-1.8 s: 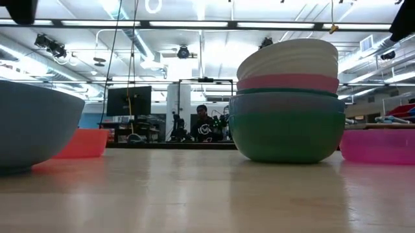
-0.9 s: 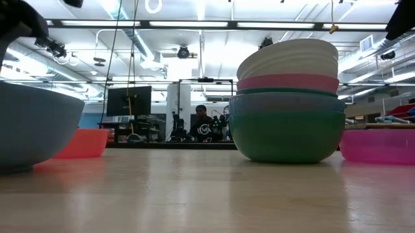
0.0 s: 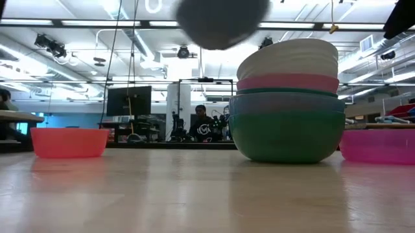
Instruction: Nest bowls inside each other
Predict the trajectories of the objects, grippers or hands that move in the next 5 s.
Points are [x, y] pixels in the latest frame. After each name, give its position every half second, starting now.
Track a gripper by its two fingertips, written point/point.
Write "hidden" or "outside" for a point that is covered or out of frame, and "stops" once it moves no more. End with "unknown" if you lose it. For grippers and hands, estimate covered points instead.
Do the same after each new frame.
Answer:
gray bowl: [222, 13] [262, 33] [287, 50] [290, 72] [290, 76] stops
translucent magenta bowl: [385, 146] [385, 146] [385, 146] [385, 146] [385, 146] [385, 146] [385, 146] [385, 146] [393, 146] [371, 82] [324, 24]
cream bowl: [288, 70] [288, 76] [289, 83] [291, 86] stops
robot's left gripper: outside [275, 7]/[276, 4] outside [288, 40]/[292, 33] outside outside [160, 7]/[160, 6] [102, 54]/[102, 54] [92, 81]/[93, 82] [93, 80]/[94, 82] [88, 84]/[88, 86]
robot's right gripper: [388, 31]/[388, 37] [391, 33]/[392, 39] [395, 33]/[396, 39] [395, 33]/[396, 39] outside outside outside/[407, 110] outside/[413, 124] outside [385, 96]/[385, 96] [326, 4]/[326, 4]

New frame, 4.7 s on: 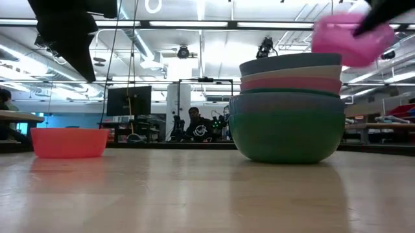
translucent magenta bowl: [353, 39] [314, 19] hidden hidden hidden hidden hidden hidden hidden hidden hidden
small red bowl: [69, 142] [69, 142] [69, 142] [65, 143] [65, 139] [113, 82] [207, 1] [258, 32] [267, 36] hidden hidden
robot's left gripper: [92, 80]/[93, 82] [81, 90]/[82, 92] [71, 100]/[71, 102] [61, 127]/[54, 131] [44, 156]/[36, 160] [115, 100]/[115, 100] outside [273, 32]/[273, 32] [283, 25]/[285, 23] [286, 24]/[292, 12] outside
robot's right gripper: [356, 38]/[355, 38] [308, 16]/[308, 16] [301, 46]/[295, 52] outside/[300, 8] outside/[300, 8] [309, 9]/[304, 20] [327, 16]/[324, 24] [352, 5]/[347, 16] outside/[353, 12] [360, 0]/[354, 13] outside

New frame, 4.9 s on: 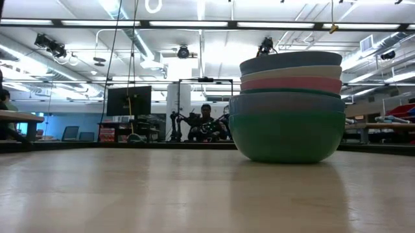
robot's left gripper: outside outside outside outside [123, 25]/[117, 15] outside outside [98, 3]/outside [104, 27]/[97, 19] [105, 35]/[99, 27] [105, 35]/[98, 27]
robot's right gripper: outside outside outside outside [341, 1]/[325, 13] [339, 11]/[324, 22] outside [359, 2]/[344, 14] [339, 40]/[326, 49] [330, 56]/[321, 64] [330, 56]/[321, 64]

